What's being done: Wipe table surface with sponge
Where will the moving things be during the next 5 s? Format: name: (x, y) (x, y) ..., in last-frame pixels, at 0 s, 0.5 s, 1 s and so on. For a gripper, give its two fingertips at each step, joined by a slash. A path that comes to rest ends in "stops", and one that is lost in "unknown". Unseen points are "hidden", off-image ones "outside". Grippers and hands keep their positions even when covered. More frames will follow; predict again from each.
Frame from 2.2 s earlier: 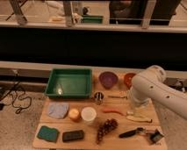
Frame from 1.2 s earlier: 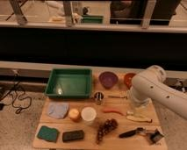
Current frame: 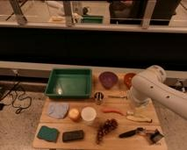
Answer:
robot's right gripper: (136, 115)/(126, 93) (136, 115)/(126, 93) (136, 115)/(126, 93) (136, 115)/(126, 93) (136, 115)/(126, 93) (136, 115)/(126, 93) (129, 120)/(118, 98) (115, 129)/(101, 107) (111, 138)/(94, 115) (111, 138)/(93, 116) (95, 143)/(76, 123)

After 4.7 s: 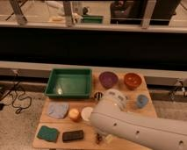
robot's right gripper: (108, 141)/(89, 119) (85, 143)/(65, 124) (75, 134)/(58, 117) (76, 133)/(60, 116) (75, 135)/(58, 118) (59, 141)/(42, 125) (54, 145)/(37, 130) (50, 147)/(38, 129) (49, 147)/(41, 127) (47, 147)/(39, 127) (47, 146)/(40, 127)

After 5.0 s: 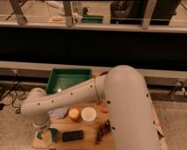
green and blue sponge: (47, 134) (47, 134) (47, 134) (47, 134) (47, 133) (48, 130) (50, 128) (51, 130) (50, 131) (47, 135) (46, 136)
robot's right gripper: (47, 146)/(40, 127) (49, 146)/(42, 127) (49, 147)/(41, 128) (47, 145)/(39, 126) (49, 145)/(43, 126) (51, 145)/(45, 127) (49, 144)/(44, 130) (47, 139)/(46, 135) (46, 138)/(45, 137) (42, 143)/(41, 142) (40, 144)/(40, 143)

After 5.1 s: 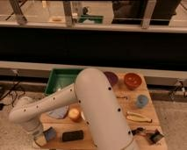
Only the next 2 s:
green and blue sponge: (46, 136) (44, 135) (43, 132) (43, 128) (46, 126)
robot's right gripper: (40, 144)/(40, 143) (38, 143)/(38, 142) (37, 139)/(36, 138) (37, 136)/(36, 135) (43, 132)/(43, 131)

